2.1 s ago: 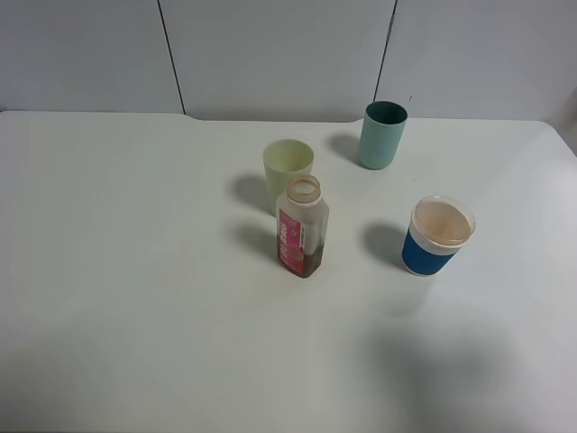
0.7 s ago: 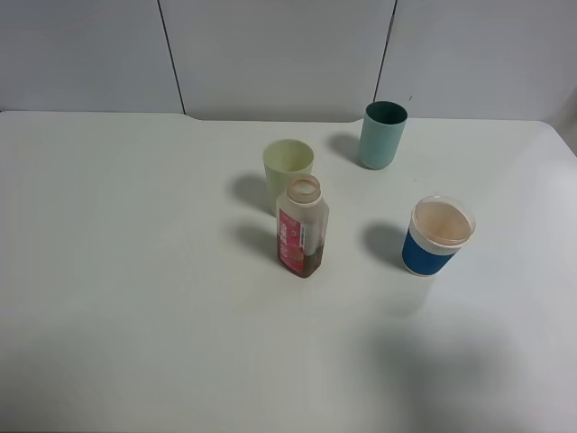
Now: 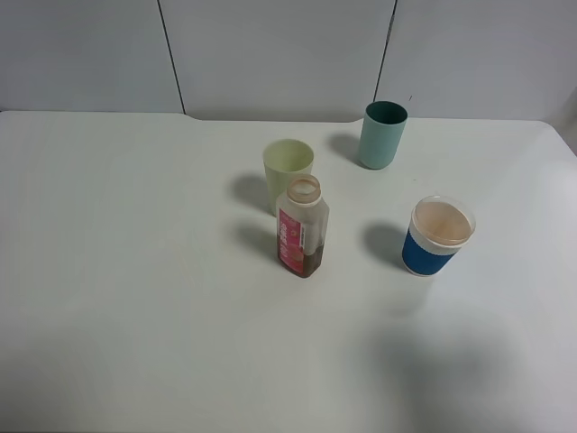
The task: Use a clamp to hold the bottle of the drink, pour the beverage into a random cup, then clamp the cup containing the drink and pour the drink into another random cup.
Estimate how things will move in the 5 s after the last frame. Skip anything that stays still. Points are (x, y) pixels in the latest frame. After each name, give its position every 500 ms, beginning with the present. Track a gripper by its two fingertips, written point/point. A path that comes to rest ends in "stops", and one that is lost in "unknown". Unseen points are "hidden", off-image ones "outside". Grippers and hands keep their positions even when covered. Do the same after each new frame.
black two-finger gripper: outside (76, 159)/(13, 143) (124, 157)/(59, 134) (181, 158)/(119, 127) (195, 171)/(151, 135) (193, 176)/(158, 137) (209, 203)/(188, 156) (225, 230)/(219, 174) (240, 254)/(248, 190) (251, 260)/(265, 193) (259, 263)/(279, 193)

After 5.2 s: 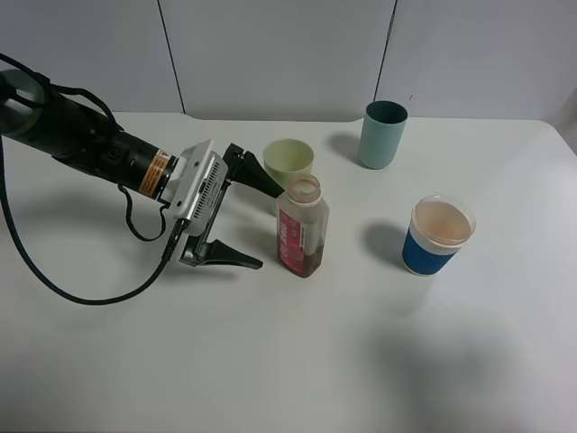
plastic bottle with pink label: (302, 229) (306, 236) (308, 241) (312, 250) (312, 250) (312, 250) (315, 253) (313, 250) (305, 233) (291, 216) (221, 172)
black two-finger gripper: (262, 264)/(284, 193) (274, 279)/(294, 197) (276, 283)/(301, 199) (296, 275)/(332, 196) (303, 282)/(338, 210) (309, 289)/(343, 224) (312, 290)/(331, 236) (317, 277)/(326, 235) (312, 260)/(314, 224) (302, 243)/(296, 212) (244, 193)/(222, 176)

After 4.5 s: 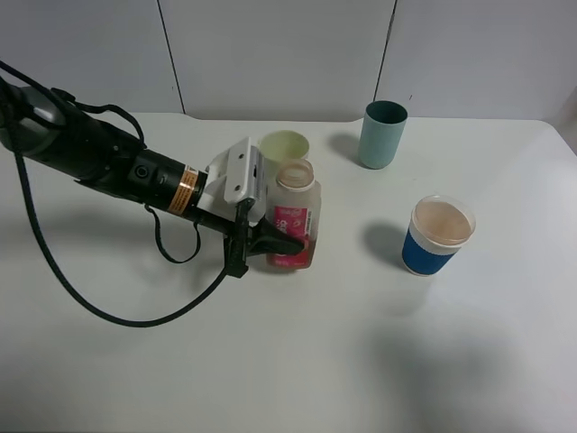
plastic bottle with pink label: (294, 217) (224, 174) (183, 150) (219, 157) (254, 163) (293, 164) (340, 145) (372, 157) (387, 161) (391, 159) (395, 157)
black two-finger gripper: (304, 245)/(299, 214) (247, 195)/(225, 177) (208, 170)/(181, 156) (239, 182)/(211, 164) (269, 193)/(240, 172) (303, 198)/(274, 174) (350, 181)/(320, 155) (379, 194)/(351, 161) (390, 195)/(365, 158) (391, 190)/(372, 150) (393, 186)/(379, 143)

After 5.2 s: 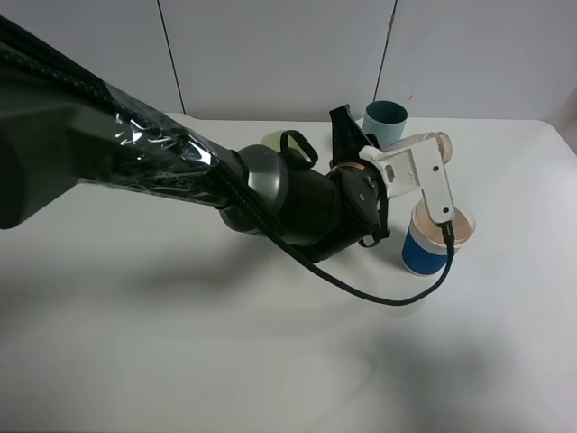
plastic bottle with pink label: (398, 154) (405, 151) (408, 150) (407, 143) (409, 142) (409, 139) (409, 137) (407, 133) (404, 130) (401, 126) (405, 124)
black two-finger gripper: (393, 182)/(383, 139) (395, 175)/(392, 131) (394, 171)/(399, 126) (391, 163)/(400, 118) (391, 161)/(406, 115) (390, 156)/(408, 113) (390, 152)/(411, 111) (387, 148)/(410, 109) (384, 144)/(408, 107) (381, 141)/(406, 105) (384, 138)/(410, 103)

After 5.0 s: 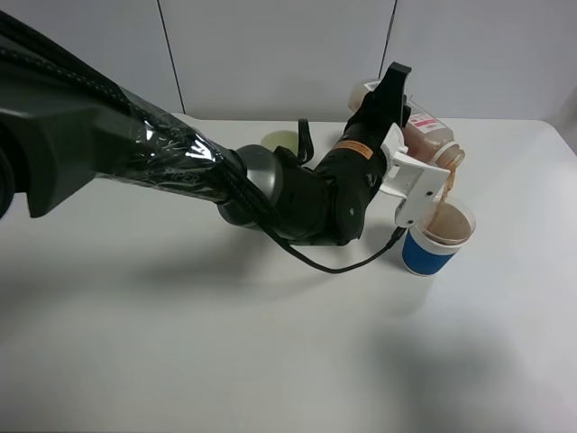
plastic bottle with pink label: (405, 124) (408, 124) (413, 123) (418, 122) (423, 121) (434, 97) (409, 68) (278, 47) (158, 84) (109, 120) (94, 154)
black two-finger gripper: (384, 138)/(410, 103) (386, 137)/(415, 106) (390, 135)/(422, 106) (393, 133)/(428, 106) (397, 131)/(435, 106) (410, 117)/(427, 77) (395, 98)/(386, 51) (294, 78)/(252, 49) (191, 113)/(146, 97) (145, 145)/(103, 133) (127, 174)/(92, 162)

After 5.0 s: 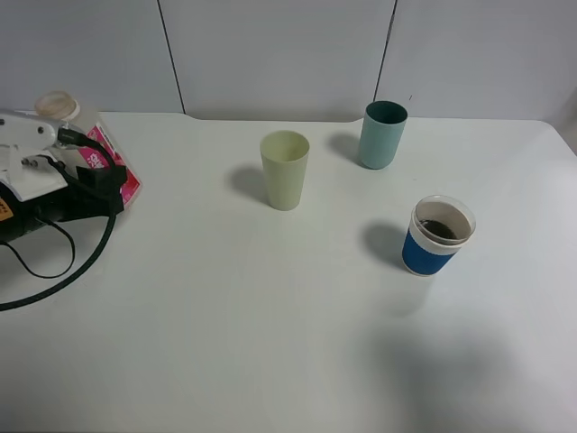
plastic bottle with pink label: (94, 152) (100, 181) (105, 187) (113, 189) (118, 189) (121, 190) stops
black two-finger gripper: (127, 172)/(91, 161) (131, 196)/(97, 184) (136, 200)/(103, 189) (141, 204)/(108, 192) (145, 205)/(113, 192) (153, 207)/(111, 190) (162, 211)/(101, 188) (150, 219)/(90, 202) (123, 232)/(61, 220) (73, 151)/(33, 138) (22, 70)/(5, 56)

